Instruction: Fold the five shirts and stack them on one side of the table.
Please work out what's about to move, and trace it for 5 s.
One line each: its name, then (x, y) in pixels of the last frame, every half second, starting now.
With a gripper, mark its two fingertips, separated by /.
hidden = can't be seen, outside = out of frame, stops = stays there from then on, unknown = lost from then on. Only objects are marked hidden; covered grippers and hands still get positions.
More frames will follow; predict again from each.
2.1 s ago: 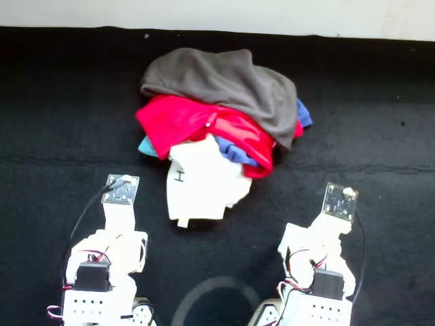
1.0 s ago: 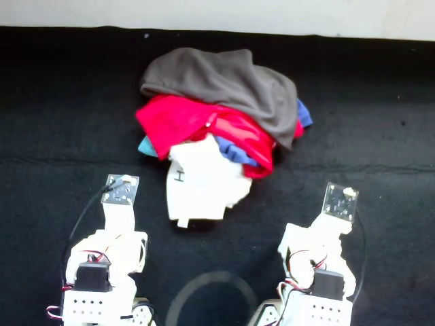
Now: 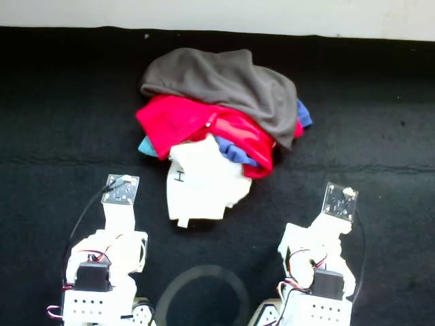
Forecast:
gray shirt: (228, 87) (228, 87) (228, 87) (228, 87) (228, 87) (228, 87) (197, 90) (121, 99) (45, 109) stops
red shirt: (211, 130) (211, 130) (211, 130) (211, 130) (211, 130) (211, 130) (180, 125) (103, 128) (31, 151) (31, 153) (35, 153)
royal blue shirt: (257, 134) (257, 134) (257, 134) (257, 134) (257, 134) (257, 134) (227, 123) (153, 114) (76, 124) stops
white shirt: (206, 178) (206, 178) (206, 178) (206, 178) (206, 178) (206, 178) (181, 175) (117, 176) (53, 192) (52, 194) (51, 197)
turquoise printed shirt: (194, 129) (194, 129) (194, 129) (194, 129) (194, 129) (194, 129) (197, 120) (182, 108) (129, 113) stops
left gripper: (117, 234)/(125, 234) (115, 228)/(125, 228) (58, 211)/(111, 187) (52, 175)/(131, 163) (115, 133)/(187, 134) (183, 125)/(234, 134) (143, 127)/(163, 130) (56, 136)/(63, 133) (0, 175)/(0, 167) (0, 182)/(0, 163) (34, 170)/(50, 155)

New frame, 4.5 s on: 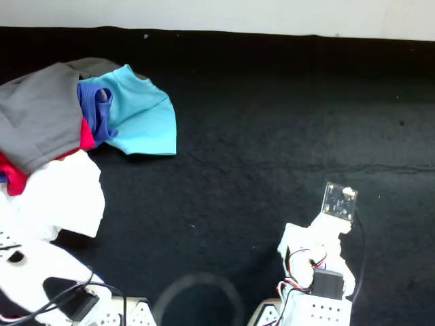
gray shirt: (44, 111) (45, 111) (47, 112) (49, 115) (48, 119) (48, 119) (48, 120) (51, 124) (56, 126) (57, 131) (55, 129)
red shirt: (31, 153) (35, 153) (31, 163) (15, 192) (14, 203) (14, 203) (14, 204) (17, 207) hidden hidden hidden
royal blue shirt: (76, 124) (77, 125) (76, 132) (72, 146) (70, 151) (70, 151) (71, 151) (81, 151) (98, 154) (109, 157) (96, 162)
white shirt: (52, 194) (51, 197) (40, 208) (15, 233) (7, 243) (7, 243) (7, 244) (7, 247) (8, 250) stops
turquoise printed shirt: (129, 113) (129, 114) (129, 117) (128, 124) (128, 126) (128, 126) (128, 126) (135, 126) (154, 126) (167, 127) (165, 127)
left gripper: (0, 182)/(0, 163) (34, 170)/(50, 155) (42, 176)/(62, 165) (10, 210)/(15, 201) (0, 222)/(0, 213) (0, 219)/(1, 206) (0, 215)/(6, 189) (3, 211)/(29, 192) (33, 181)/(79, 167) (90, 153)/(126, 147) (82, 169)/(104, 166)
right gripper: (323, 239)/(315, 236) (323, 236)/(314, 233) (321, 219)/(308, 215) (316, 179)/(293, 176) (264, 136)/(240, 144) (184, 123)/(165, 132) (156, 130)/(140, 137) (169, 126)/(161, 130) (226, 105)/(218, 107) (304, 81)/(294, 81) (330, 76)/(313, 75)

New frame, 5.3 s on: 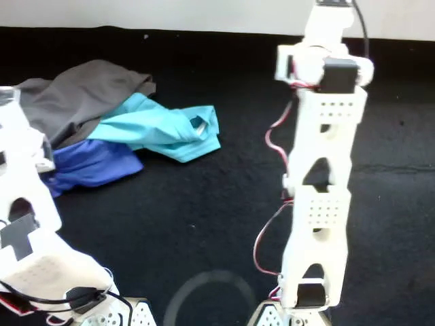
royal blue shirt: (80, 166) (60, 174) (48, 179) (50, 179) (54, 181) stops
turquoise printed shirt: (161, 128) (150, 129) (146, 130) (152, 128) (244, 125) (303, 131) (304, 142) (304, 143) (293, 145) (261, 166) (244, 180)
left gripper: (34, 180)/(46, 173) (13, 191)/(17, 183) (0, 197)/(6, 185) (0, 197)/(21, 176) (67, 163)/(101, 156) (137, 135)/(175, 139) (180, 126)/(211, 131) (189, 124)/(196, 126) (166, 127)/(173, 129) (131, 178)/(138, 179) (112, 210)/(119, 212)
right gripper: (313, 76)/(287, 75) (235, 112)/(214, 116) (194, 126)/(180, 133) (212, 110)/(204, 113) (319, 87)/(311, 87) (392, 97)/(384, 94) (399, 143)/(387, 137) (393, 162)/(372, 152) (387, 144)/(366, 136) (349, 135)/(325, 130) (302, 135)/(279, 134)

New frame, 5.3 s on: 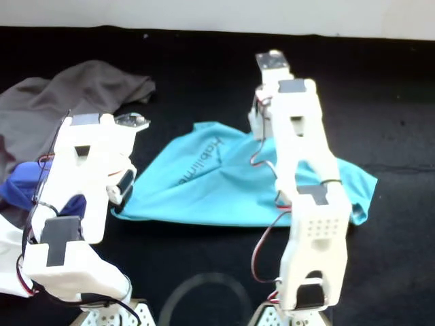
turquoise printed shirt: (245, 181) (245, 181) (245, 181) (245, 180) (245, 179) (244, 178) (243, 177) (245, 185) (246, 192) (247, 190) (251, 185)
left gripper: (110, 211)/(117, 213) (110, 211)/(117, 213) (110, 207)/(117, 209) (110, 203)/(117, 206) (110, 200)/(117, 202) (108, 196)/(115, 198) (106, 193)/(113, 194) (108, 198)/(115, 200) (110, 203)/(116, 205) stops
right gripper: (279, 135)/(259, 138) (272, 130)/(262, 132) (272, 129)/(264, 131) (274, 130)/(267, 131) (278, 133)/(271, 134) (289, 149)/(281, 150) (300, 165)/(291, 165) (307, 186)/(298, 185) (313, 203)/(301, 203) (313, 195)/(298, 194) (317, 164)/(309, 162)

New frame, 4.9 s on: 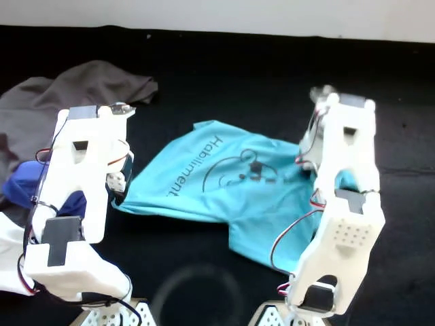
turquoise printed shirt: (250, 187) (256, 179) (257, 177) (257, 178) (257, 179) (257, 179) (257, 179) (257, 179) (257, 179) (265, 167) (279, 147)
left gripper: (110, 203)/(117, 205) (120, 190)/(126, 192) (125, 186)/(132, 188) (139, 210)/(146, 212) (142, 216)/(149, 219) (142, 216)/(149, 219) (142, 216)/(149, 219) (142, 216)/(149, 219) (142, 216)/(149, 219) (144, 189)/(151, 192) (147, 144)/(154, 146)
right gripper: (315, 173)/(307, 171) (322, 129)/(314, 128) (338, 124)/(326, 121) (314, 194)/(295, 192) (305, 223)/(284, 222) (302, 236)/(281, 238) (299, 245)/(280, 249) (298, 237)/(289, 238) (298, 237)/(289, 238) (323, 199)/(315, 199) (368, 138)/(360, 136)

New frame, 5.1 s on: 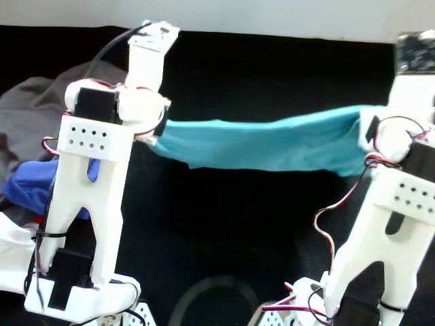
turquoise printed shirt: (282, 143) (291, 139) (295, 145) (290, 161) (272, 190) (264, 174) (258, 163) (259, 173) (260, 182) (260, 179) (260, 176)
left gripper: (148, 135)/(155, 137) (137, 98)/(146, 102) (120, 78)/(129, 83) (89, 123)/(99, 128) (71, 131)/(80, 136) (106, 105)/(115, 109) (135, 88)/(144, 91) (144, 106)/(152, 108) (152, 124)/(160, 126) (155, 123)/(162, 125) (157, 121)/(165, 123)
right gripper: (377, 126)/(369, 123) (414, 88)/(410, 85) (434, 72)/(434, 69) (434, 97)/(434, 94) (429, 127)/(428, 125) (398, 94)/(393, 92) (371, 73)/(362, 70) (354, 99)/(345, 96) (337, 125)/(329, 122) (342, 116)/(333, 113) (347, 106)/(337, 104)

